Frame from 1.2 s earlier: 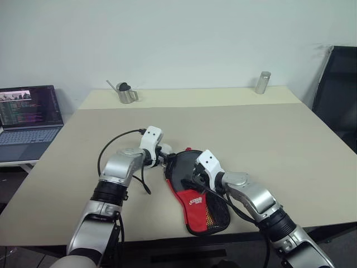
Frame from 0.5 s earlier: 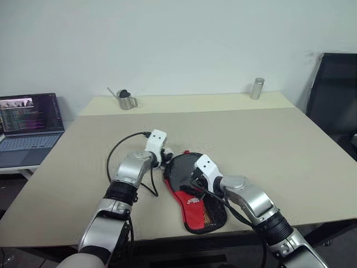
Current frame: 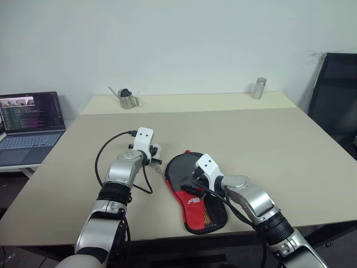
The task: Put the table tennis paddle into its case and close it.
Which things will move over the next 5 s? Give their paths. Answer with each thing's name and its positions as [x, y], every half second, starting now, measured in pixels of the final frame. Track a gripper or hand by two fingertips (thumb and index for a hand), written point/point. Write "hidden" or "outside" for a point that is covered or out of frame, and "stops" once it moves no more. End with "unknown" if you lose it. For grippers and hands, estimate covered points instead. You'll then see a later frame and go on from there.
white plush zipper charm: [154, 152] [175, 134] [195, 137] [201, 143] [206, 150] [210, 152] [213, 150] stops
white handheld controller: hidden hidden [8, 116] [5, 154] [1, 187] hidden hidden hidden hidden hidden hidden
left gripper: [157, 150]/[148, 149] [179, 135]/[172, 131] [200, 140]/[195, 134] [207, 147]/[204, 140] [213, 154]/[211, 146] [225, 166]/[216, 143] [207, 141]/[201, 116] [175, 159]/[171, 138] [188, 164]/[180, 145] [205, 173]/[195, 155] [204, 177]/[194, 160]
right gripper: [181, 186]/[193, 172] [178, 187]/[191, 172] [178, 188]/[190, 172] [177, 189]/[189, 174] [176, 192]/[189, 176] [174, 193]/[187, 176] [173, 191]/[185, 175] [179, 188]/[191, 173] [201, 172]/[213, 157] [219, 144]/[232, 134] [207, 138]/[219, 138]
human hand: outside outside [7, 123]/[3, 128] [12, 150]/[20, 155] [10, 173]/[30, 179] outside outside outside outside outside outside

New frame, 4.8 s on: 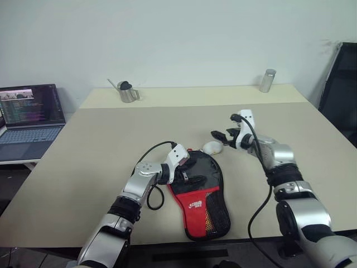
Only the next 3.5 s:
white plush zipper charm: [213, 148] [211, 149] [229, 158] [247, 167] [268, 220] [271, 238] [248, 249] [214, 249]
left gripper: [206, 178]/[197, 160] [201, 176]/[190, 161] [202, 173]/[191, 158] [204, 170]/[192, 155] [205, 170]/[194, 156] [203, 169]/[192, 154] [182, 167]/[173, 149] [159, 161]/[152, 141]
right gripper: [211, 132]/[226, 130] [202, 147]/[210, 149] [220, 156]/[226, 159] [238, 165]/[242, 169] [258, 222]/[263, 213] [260, 243]/[259, 228] [261, 209]/[260, 188] [259, 183]/[258, 159]

